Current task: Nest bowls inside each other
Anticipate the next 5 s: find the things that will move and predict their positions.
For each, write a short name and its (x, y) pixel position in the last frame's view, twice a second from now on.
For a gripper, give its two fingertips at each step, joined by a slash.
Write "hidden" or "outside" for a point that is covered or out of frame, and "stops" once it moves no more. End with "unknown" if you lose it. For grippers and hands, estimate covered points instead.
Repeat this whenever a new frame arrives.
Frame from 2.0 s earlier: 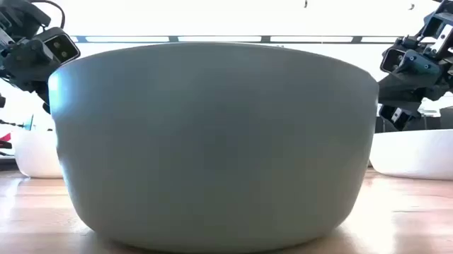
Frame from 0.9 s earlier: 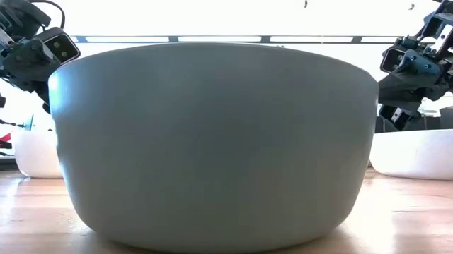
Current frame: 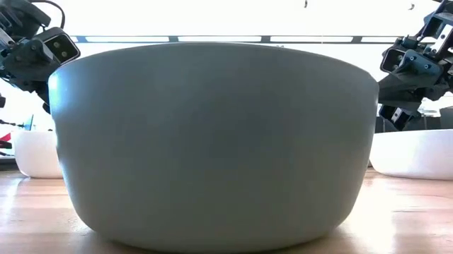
robot's left gripper: (75, 67)/(67, 58) (75, 68)/(67, 58) (75, 67)/(67, 58) (75, 67)/(67, 58) (75, 67)/(67, 58) (77, 64)/(69, 55) (78, 62)/(71, 53) (79, 61)/(71, 52) (78, 62)/(71, 53) (78, 62)/(71, 53) (103, 0)/outside
robot's right gripper: (372, 91)/(369, 99) (372, 91)/(369, 99) (372, 91)/(369, 99) (372, 91)/(369, 99) (362, 93)/(360, 100) (361, 93)/(359, 100) (361, 93)/(359, 100) (361, 93)/(359, 100) (360, 91)/(359, 98) (360, 91)/(359, 98) (357, 82)/(357, 90)

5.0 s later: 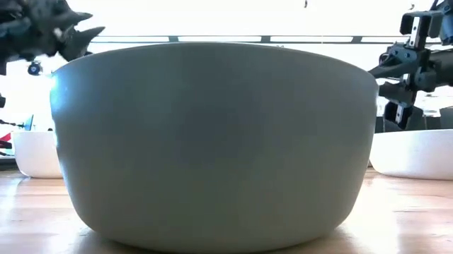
robot's left gripper: (103, 0)/outside outside outside outside outside outside outside (152, 10)/(152, 10) (145, 16)/(146, 13) (131, 30)/(134, 23) (135, 39)/(138, 32)
robot's right gripper: (357, 82)/(357, 90) (340, 67)/(341, 74) (352, 27)/(349, 33) outside outside outside outside/(282, 2) (317, 64)/(325, 67) (322, 111)/(329, 111) (322, 135)/(328, 134) (324, 150)/(328, 148)

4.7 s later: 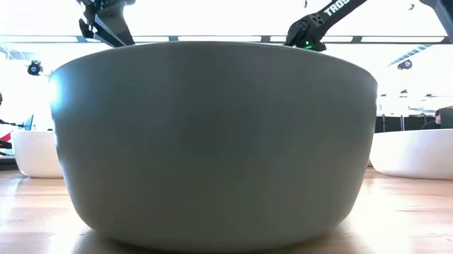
light grey bowl: hidden hidden hidden hidden (251, 24) (224, 27) (226, 42) (226, 63) (226, 83) (216, 85) hidden
robot's left gripper: (133, 34)/(136, 27) (135, 40)/(138, 32) (135, 38)/(137, 31) (122, 46)/(122, 41) (134, 9)/(136, 0) outside outside outside outside outside outside
robot's right gripper: (320, 141)/(325, 140) (331, 154)/(334, 153) (332, 147)/(332, 147) (298, 78)/(298, 78) outside outside (236, 23)/(236, 23) (256, 63)/(256, 63) (243, 66)/(243, 66) (227, 67)/(227, 67) (262, 112)/(262, 112)

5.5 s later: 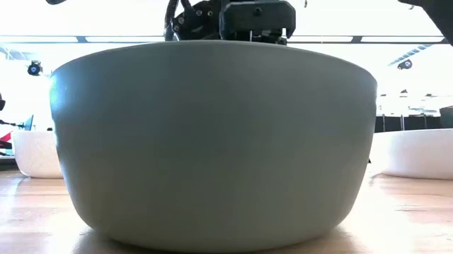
wide white bowl: (430, 154) (430, 154) (430, 154) (430, 154) (430, 154) (430, 154) (428, 154) (413, 150) (371, 138) hidden hidden
robot's right gripper: (255, 126)/(255, 126) (210, 69)/(215, 76) (236, 30)/(242, 34) (268, 19)/(276, 23) (367, 67)/(378, 68) (362, 110)/(374, 114) (348, 138)/(361, 142) (338, 143)/(344, 145) (333, 120)/(333, 120) (265, 48)/(265, 48) (225, 50)/(225, 50)

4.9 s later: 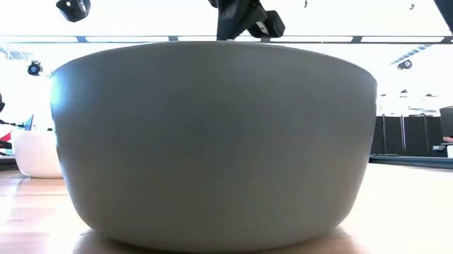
robot's right gripper: (222, 45)/(222, 45) (221, 56)/(221, 56) (226, 75)/(226, 75) (223, 74)/(227, 78) (196, 61)/(201, 66) (198, 87)/(198, 87) (204, 93)/(204, 93) (209, 92)/(209, 92) (220, 101)/(220, 101) (212, 103)/(212, 103) (210, 46)/(210, 46)

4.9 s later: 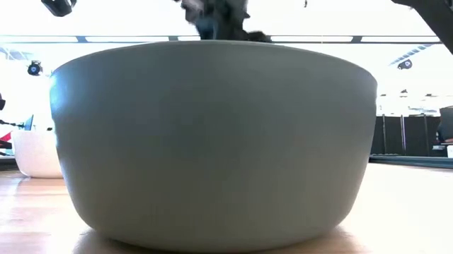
small white bowl: (57, 154) (57, 154) (57, 154) (57, 154) (57, 154) (108, 90) (172, 10) (245, 16) (301, 65) hidden hidden
robot's left gripper: outside (87, 31)/(85, 18) (78, 95)/(79, 92) (83, 113)/(86, 110) (67, 142)/(71, 140) (83, 110)/(84, 110) (172, 11)/(172, 11) (241, 29)/(241, 29) (271, 65)/(271, 65) (242, 84)/(242, 84) (234, 104)/(234, 104)
robot's right gripper: (208, 72)/(208, 72) outside outside outside outside (344, 18)/(345, 19) (338, 25)/(339, 26) outside (397, 1)/(397, 3) outside/(410, 1) outside

